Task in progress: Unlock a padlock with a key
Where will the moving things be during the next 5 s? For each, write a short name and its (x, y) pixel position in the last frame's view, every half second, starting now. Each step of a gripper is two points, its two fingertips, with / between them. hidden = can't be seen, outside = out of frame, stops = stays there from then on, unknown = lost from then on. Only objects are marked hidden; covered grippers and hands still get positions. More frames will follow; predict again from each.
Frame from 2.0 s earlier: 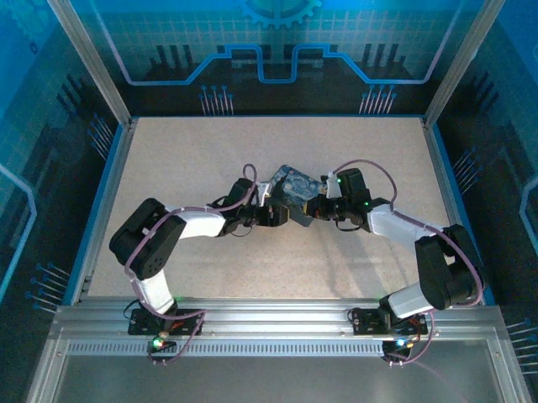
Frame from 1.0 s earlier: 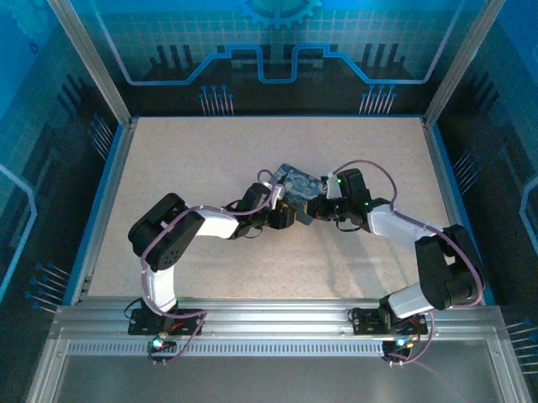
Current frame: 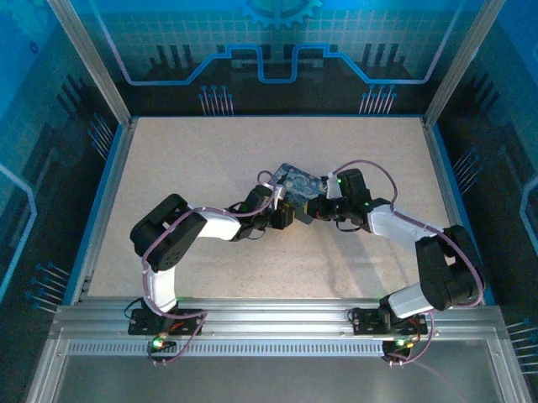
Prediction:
small silver key: hidden hidden (311, 225) (301, 228) (301, 226) stops
robot's right gripper: (309, 208)/(309, 208) (313, 206)/(313, 206) (317, 228)/(317, 228) (306, 228)/(306, 228) (306, 227)/(306, 227) (304, 227)/(304, 227) (302, 222)/(302, 222) (301, 221)/(301, 221) (300, 219)/(300, 219) (302, 224)/(302, 224) (302, 223)/(302, 223)

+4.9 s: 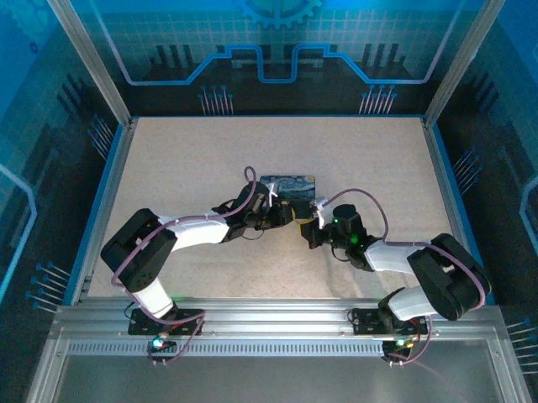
robot's left gripper: (288, 214)/(292, 213) (288, 214)/(292, 213) (288, 214)/(292, 213) (288, 214)/(292, 213) (286, 212)/(290, 211) (286, 212)/(290, 211) (286, 211)/(290, 210) (289, 211)/(293, 210) (291, 217)/(298, 215) (282, 216)/(293, 213) (274, 223)/(284, 217)

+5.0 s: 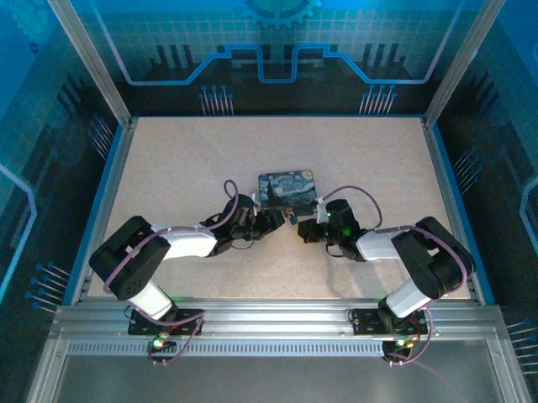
robot's left gripper: (273, 223)/(284, 217) (279, 219)/(288, 212) (283, 221)/(289, 214) (286, 220)/(291, 212) (291, 216)/(295, 211) stops
robot's right gripper: (300, 225)/(300, 225) (297, 225)/(298, 225) (298, 224)/(298, 224) (298, 224)/(298, 224) (298, 224)/(298, 224) (298, 221)/(298, 221) (297, 220)/(301, 224) (308, 210)/(318, 213) (308, 217)/(326, 201) (316, 242)/(323, 219) (309, 230)/(318, 209)

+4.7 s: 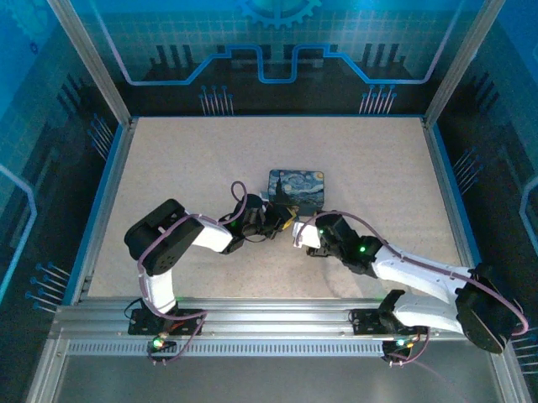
robot's left gripper: (293, 214)/(294, 213) (294, 215)/(295, 214) (294, 215)/(295, 214) (294, 215)/(295, 214) (294, 215)/(295, 214) (294, 214)/(294, 213) (294, 213)/(294, 212) (294, 211)/(294, 210) (293, 211)/(294, 209) (289, 218)/(294, 209) (273, 213)/(280, 201)
robot's right gripper: (313, 238)/(321, 216) (307, 231)/(316, 210) (305, 232)/(311, 218) (301, 228)/(304, 220) (301, 223)/(303, 219) (303, 221)/(304, 218) (302, 219)/(302, 219) (302, 217)/(302, 217) (301, 218)/(301, 218) (299, 221)/(299, 221) (306, 224)/(306, 224)

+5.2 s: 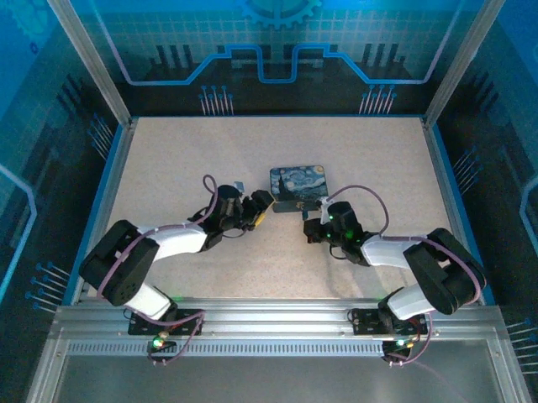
robot's left gripper: (263, 210)/(272, 197) (258, 191)/(276, 180) (260, 200)/(279, 189) (260, 200)/(279, 190) (261, 200)/(279, 190) (259, 203)/(277, 193) stops
robot's right gripper: (308, 223)/(308, 223) (310, 223)/(310, 223) (312, 224)/(312, 224) (319, 229)/(324, 231) (319, 209)/(330, 213) (312, 193)/(323, 196) (312, 203)/(321, 205) (308, 203)/(316, 205) (304, 205)/(311, 207) stops

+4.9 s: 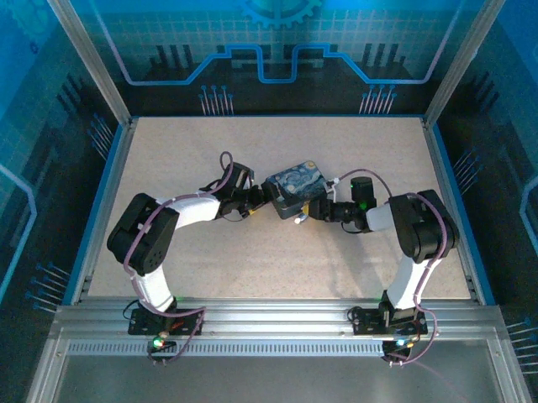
small blue padlock: (303, 216) (305, 216) (306, 216) (310, 211) (318, 205) (316, 220) (312, 241) (308, 261) (305, 261) stops
small silver key: (298, 221) (300, 223) (301, 223) (306, 216) (314, 210) (313, 226) (311, 248) (308, 270) (305, 270) stops
robot's left gripper: (258, 204)/(276, 194) (258, 204)/(276, 194) (258, 205)/(276, 194) (258, 205)/(276, 194) (256, 206)/(275, 195) (225, 185)/(250, 178) (205, 195)/(232, 188) (203, 197)/(231, 189) (202, 196)/(230, 189) (200, 197)/(228, 189) (177, 185)/(208, 176)
robot's right gripper: (305, 209)/(309, 210) (307, 210)/(309, 210) (310, 211)/(310, 211) (313, 206)/(313, 206) (322, 198)/(323, 198) (333, 197)/(333, 197) (321, 241)/(321, 242) (312, 258)/(313, 259) (306, 254)/(307, 254) (308, 240)/(315, 240) (345, 202)/(359, 203)

